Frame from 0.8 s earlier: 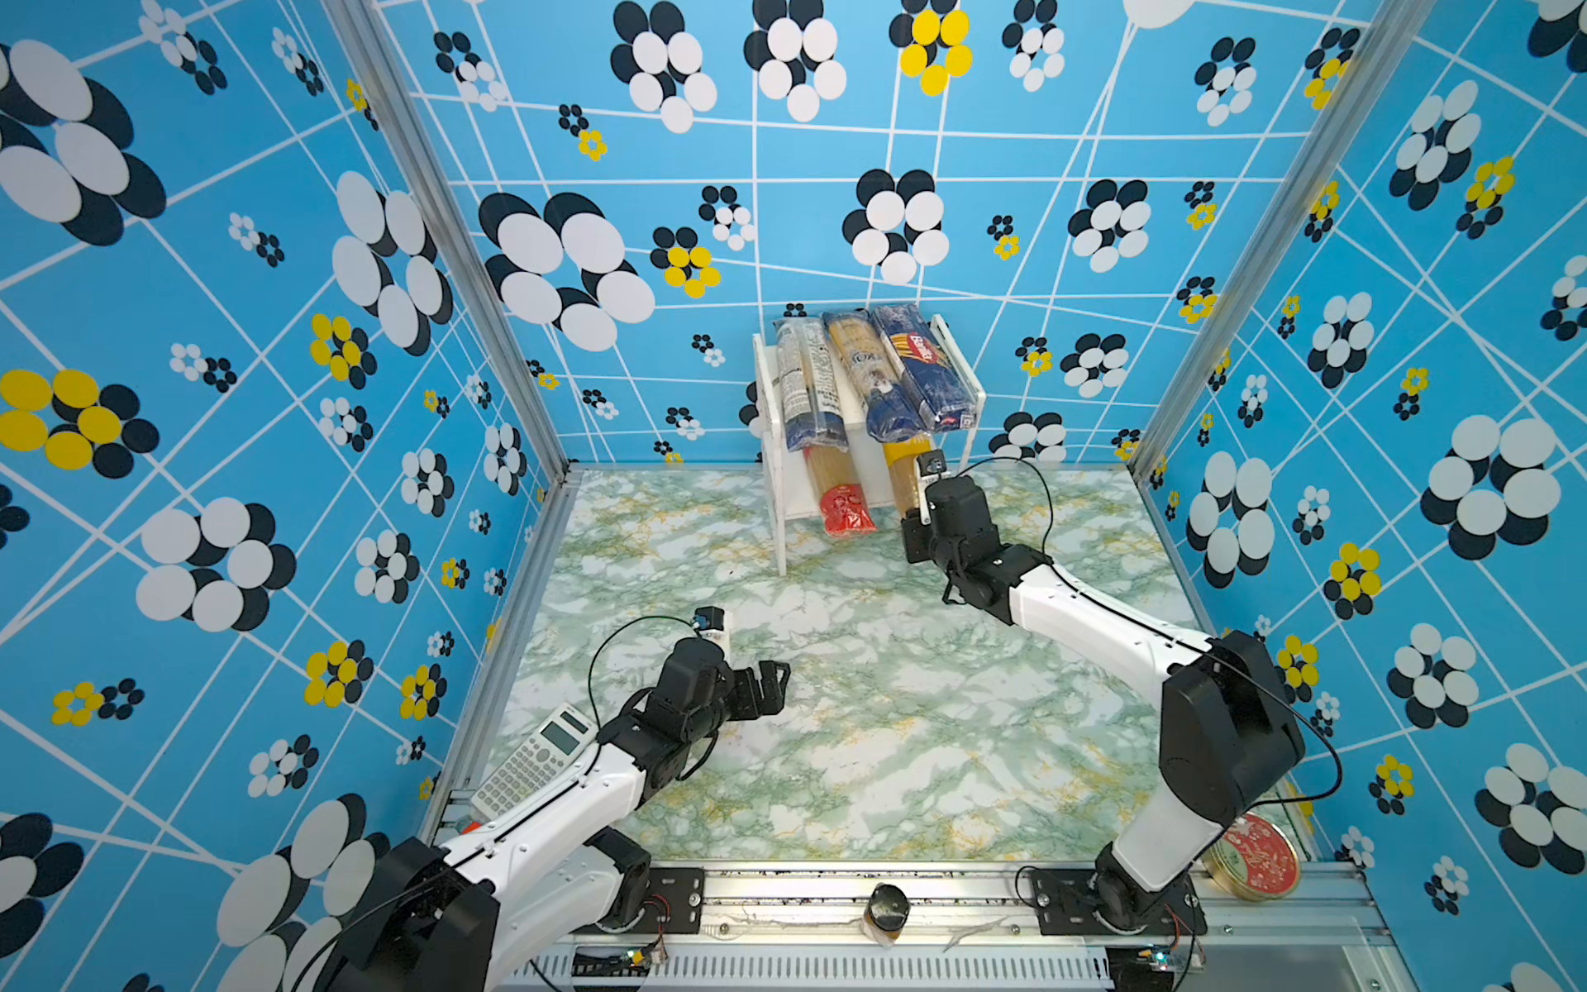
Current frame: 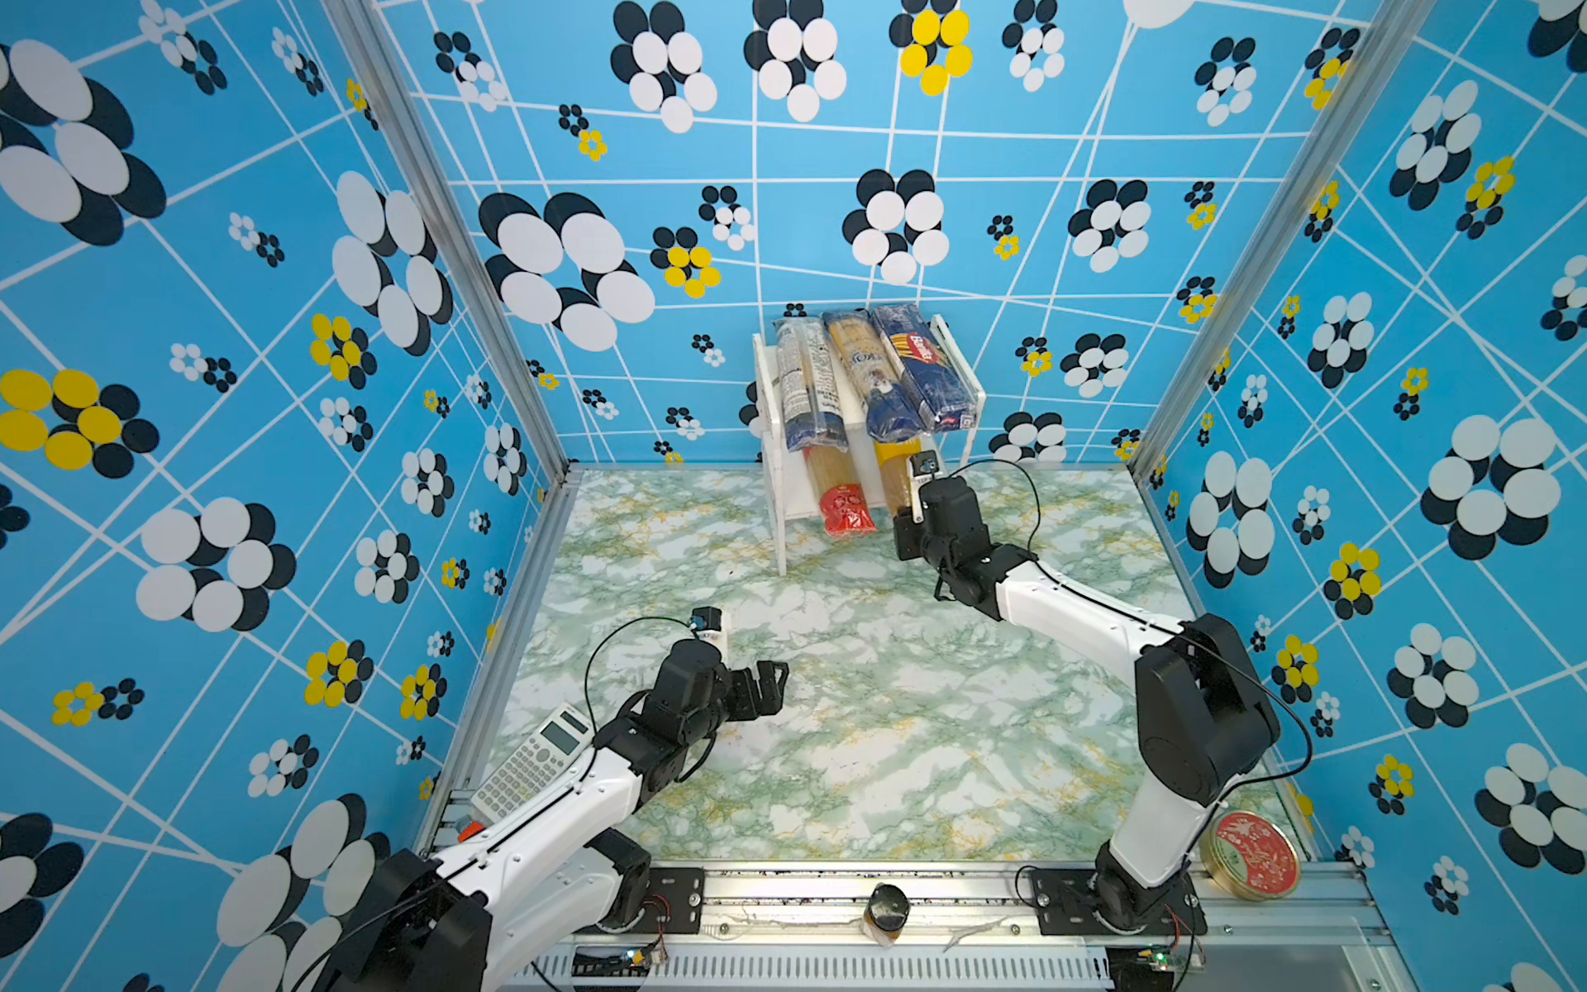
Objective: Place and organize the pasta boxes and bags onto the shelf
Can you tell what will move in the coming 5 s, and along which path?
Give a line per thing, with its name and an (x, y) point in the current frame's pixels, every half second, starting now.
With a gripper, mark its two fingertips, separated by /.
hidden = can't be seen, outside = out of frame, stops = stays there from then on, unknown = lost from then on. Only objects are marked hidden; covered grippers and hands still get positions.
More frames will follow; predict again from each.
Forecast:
robot's left gripper: (733, 673)/(787, 669) (732, 674)/(786, 670) (729, 678)/(784, 674) (725, 682)/(780, 679) (725, 667)/(781, 667) (727, 649)/(784, 652) (719, 615)/(778, 624) (680, 590)/(742, 598) (659, 590)/(722, 596) (647, 598)/(708, 600) (642, 598)/(701, 601)
robot's right gripper: (901, 509)/(921, 505) (890, 492)/(923, 486) (889, 488)/(926, 482) (892, 500)/(938, 489) (906, 547)/(952, 530) (957, 587)/(1003, 570) (1026, 587)/(1075, 584) (1040, 596)/(1090, 596) stops

